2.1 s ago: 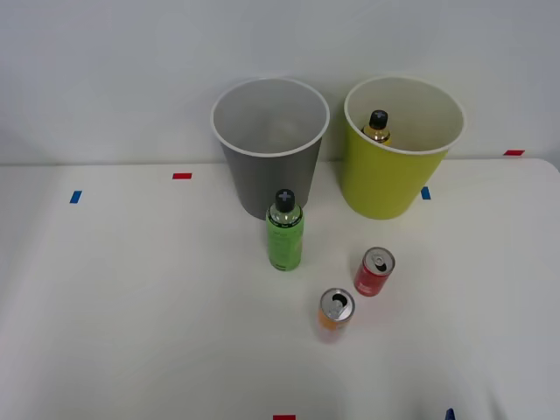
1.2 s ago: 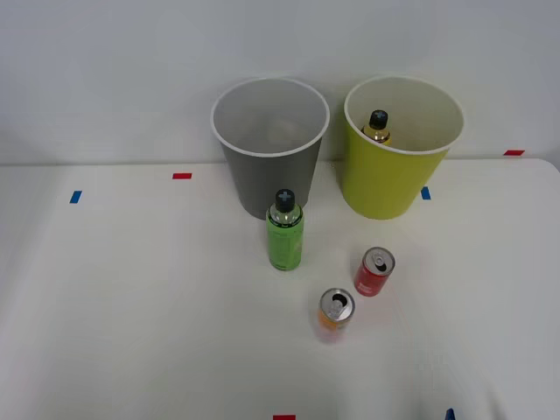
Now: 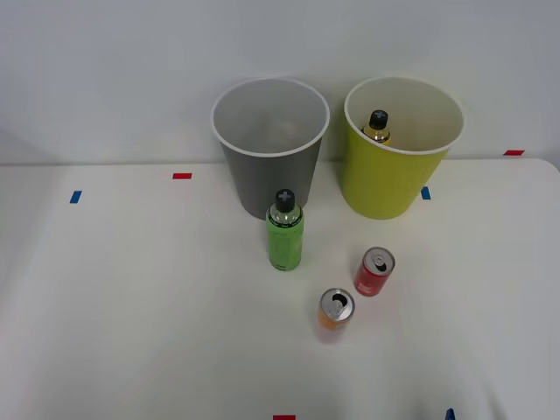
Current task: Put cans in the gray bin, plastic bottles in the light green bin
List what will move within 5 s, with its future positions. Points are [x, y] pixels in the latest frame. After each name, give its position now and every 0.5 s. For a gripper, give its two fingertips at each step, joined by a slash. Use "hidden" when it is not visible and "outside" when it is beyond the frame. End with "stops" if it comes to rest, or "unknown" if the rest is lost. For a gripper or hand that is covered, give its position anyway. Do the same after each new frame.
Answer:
orange soda can: [336, 310] [336, 310] [336, 310] [336, 310] [336, 310] [334, 309] [331, 308] [329, 308] [326, 307] [324, 307] [321, 306]
robot's right gripper: [454, 418]/outside [454, 418]/outside [453, 418]/outside [424, 412]/[497, 412] [419, 402]/[491, 399] [384, 352]/[446, 343] [356, 301]/[412, 290] [346, 274]/[399, 263] [344, 268]/[395, 255] [341, 270]/[391, 257] [345, 261]/[381, 252]

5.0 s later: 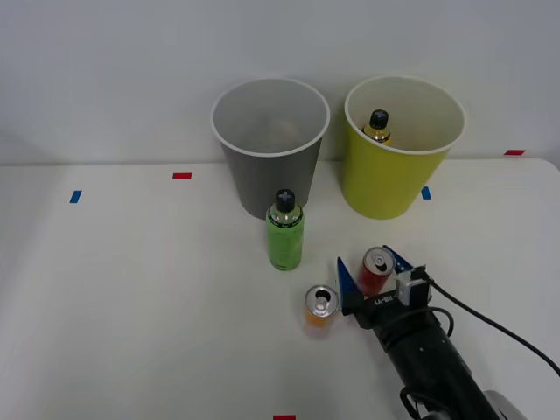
red soda can: [374, 271] [374, 271] [373, 272] [375, 273] [386, 269] [391, 242] [373, 174] [336, 106] [296, 68] [271, 59] [268, 66]
robot's right gripper: [345, 261]/[381, 252] [367, 258]/[368, 257] [367, 257]/[368, 257] [367, 259]/[368, 258] [383, 259]/[384, 258] [386, 225]/[387, 225] [365, 157]/[367, 157] [331, 81]/[333, 81] [288, 51]/[290, 51] [262, 37]/[264, 37] [257, 52]/[259, 52]

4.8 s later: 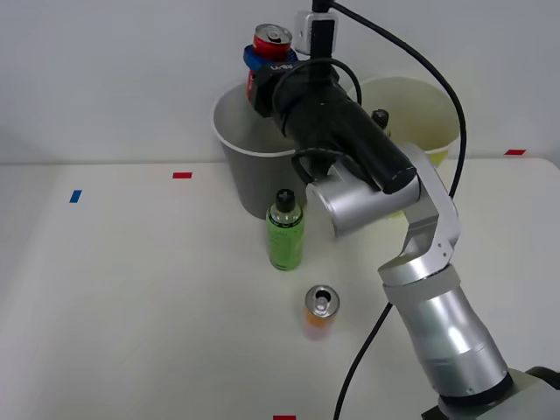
red soda can: [269, 66] [268, 67] [267, 108] hidden hidden hidden hidden hidden hidden hidden hidden
robot's right gripper: [262, 48]/[263, 48] [258, 53]/[260, 53] [245, 53]/[281, 49] [231, 53]/[289, 47] [229, 48]/[288, 43] [236, 41]/[298, 35] [290, 42]/[349, 41] [369, 139]/[429, 131] [427, 240]/[498, 237] [446, 301]/[521, 303] [440, 373]/[512, 377]

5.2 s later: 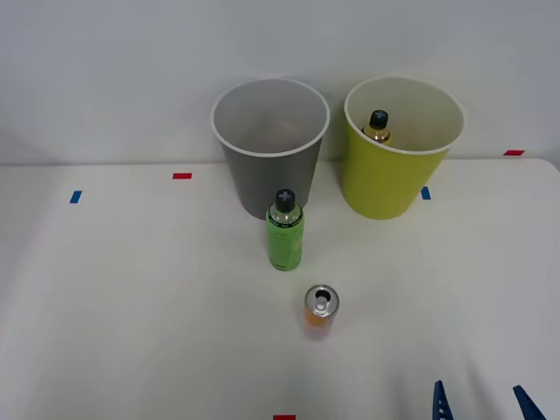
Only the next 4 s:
robot's right gripper: [444, 392]/[516, 396] [449, 411]/[521, 417] [441, 417]/[517, 418] outside stops

